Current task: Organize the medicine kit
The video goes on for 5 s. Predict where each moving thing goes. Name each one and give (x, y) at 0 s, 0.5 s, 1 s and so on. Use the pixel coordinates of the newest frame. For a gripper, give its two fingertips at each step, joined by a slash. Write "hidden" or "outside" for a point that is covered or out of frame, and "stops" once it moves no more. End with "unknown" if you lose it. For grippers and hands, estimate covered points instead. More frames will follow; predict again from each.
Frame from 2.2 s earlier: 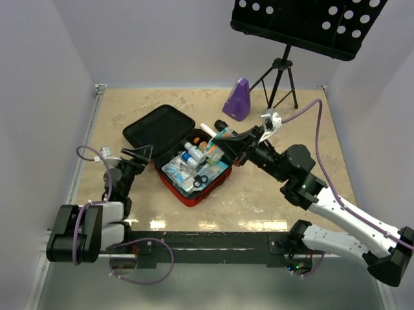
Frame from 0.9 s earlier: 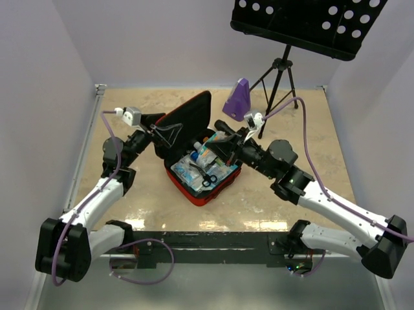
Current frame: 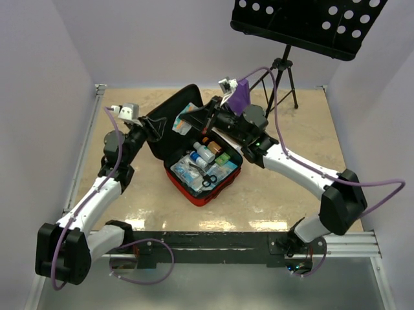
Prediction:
red first aid case: (192, 147) (191, 147) (189, 147) (188, 147) (188, 147) (187, 147) (196, 158) (201, 166) (200, 167) (199, 164) (193, 160)
teal and orange packet: (185, 119) (179, 112) (174, 105) (171, 107) (173, 116) (175, 125) hidden hidden hidden hidden hidden
robot's left gripper: (156, 116)/(165, 118) (153, 117)/(162, 118) (149, 118)/(158, 119) (149, 119)/(157, 120) (148, 120)/(157, 121) (149, 121)/(157, 122) (170, 132)/(180, 141) (164, 147)/(178, 154) (155, 165)/(172, 158) (167, 165)/(178, 161) (168, 181)/(176, 178)
robot's right gripper: (180, 116)/(180, 116) (166, 108)/(166, 108) (168, 99)/(168, 99) (166, 104)/(166, 104) (165, 110)/(167, 110) (174, 96)/(184, 94) (211, 132)/(223, 130) (236, 137)/(250, 138) (229, 161)/(243, 164) (218, 159)/(231, 160) (194, 138)/(207, 135)

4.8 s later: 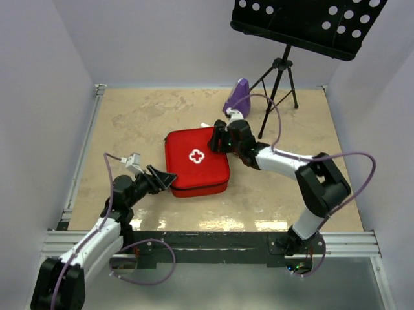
red first aid case: (197, 161) (188, 159) (189, 161) (189, 160) (190, 157) (189, 161) stops
robot's left gripper: (168, 177)/(176, 175) (153, 168)/(168, 161) (141, 148)/(158, 138) (155, 140)/(169, 135) (151, 159)/(165, 154) (157, 146)/(172, 142) (176, 161)/(188, 158) stops
robot's right gripper: (207, 145)/(219, 144) (196, 127)/(211, 125) (217, 159)/(231, 159) (210, 165)/(223, 166) (212, 148)/(227, 148) (195, 187)/(209, 182) (195, 205)/(210, 201) (196, 198)/(205, 197) (197, 198)/(207, 197) (198, 195)/(204, 194) (200, 194)/(200, 194)

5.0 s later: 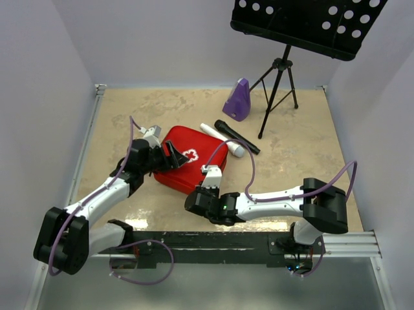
red first aid case: (190, 161) (186, 160) (184, 160) (189, 161) (195, 162) (188, 163) (181, 163) (188, 161) (198, 159) (198, 157) (190, 161)
black microphone: (237, 136) (237, 136) (237, 136) (237, 136) (237, 136) (237, 136) (237, 136) (237, 136) (237, 136) (240, 134) (243, 131)
robot's left gripper: (176, 162)/(188, 160) (155, 168)/(171, 161) (159, 188)/(175, 179) (171, 174)/(177, 171) (167, 163)/(167, 162) (141, 157)/(158, 148) (153, 189)/(169, 179) (165, 182)/(171, 177) (171, 171)/(171, 171) (151, 161)/(161, 154) (142, 174)/(158, 164)
robot's right gripper: (200, 194)/(200, 194) (192, 194)/(192, 194) (182, 197)/(182, 197) (196, 197)/(196, 197) (209, 197)/(209, 197) (197, 201)/(197, 201) (170, 198)/(170, 198) (185, 200)/(185, 200) (199, 197)/(199, 197) (207, 190)/(207, 190) (175, 193)/(175, 193)

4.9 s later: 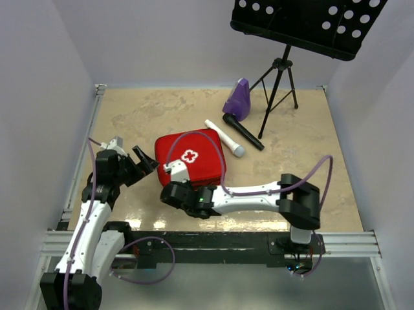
red first aid case: (190, 160) (186, 163) (198, 160) (198, 158) (193, 159) (183, 156) (185, 156) (189, 154) (190, 157) (183, 163) (184, 164)
white microphone: (225, 138) (225, 138) (228, 137) (230, 135) (225, 139) (218, 144) (217, 144) (223, 140) (229, 136) (227, 137) (221, 141)
robot's left gripper: (142, 173)/(158, 163) (155, 185)/(168, 175) (167, 171)/(167, 170) (162, 163)/(162, 163) (141, 159)/(154, 148) (147, 174)/(163, 164) (164, 175)/(171, 171) (170, 172)/(176, 168) (149, 163)/(162, 154) (138, 166)/(154, 157) (158, 181)/(169, 172)
robot's right gripper: (179, 193)/(179, 193) (173, 195)/(173, 195) (184, 191)/(184, 191) (212, 189)/(212, 189) (204, 197)/(204, 197) (169, 191)/(169, 191) (175, 192)/(175, 192) (195, 194)/(195, 194) (201, 191)/(201, 191) (154, 198)/(154, 198) (174, 202)/(174, 202)

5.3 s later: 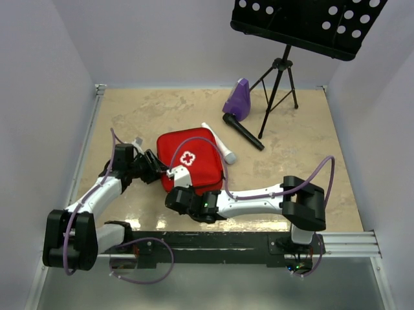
red first aid case: (190, 161) (191, 158) (185, 155) (175, 152) (164, 152) (164, 154) (160, 151) (159, 148) (174, 147) (182, 147) (182, 147)
white microphone: (219, 143) (222, 142) (228, 138) (231, 137) (227, 140) (222, 141) (226, 139) stops
robot's left gripper: (163, 174)/(169, 169) (165, 170)/(171, 165) (160, 162)/(166, 158) (140, 157)/(149, 151) (137, 167)/(152, 158) (125, 159)/(143, 146) (142, 177)/(156, 164) (153, 177)/(162, 168) (161, 166)/(161, 166) (155, 168)/(163, 162) (120, 150)/(137, 142)
robot's right gripper: (180, 200)/(180, 200) (216, 188)/(216, 188) (224, 173)/(224, 173) (187, 181)/(187, 181) (183, 184)/(183, 184) (181, 184)/(181, 184) (167, 180)/(167, 180) (169, 182)/(169, 182) (183, 182)/(183, 182) (188, 185)/(201, 179) (202, 156)/(220, 152)

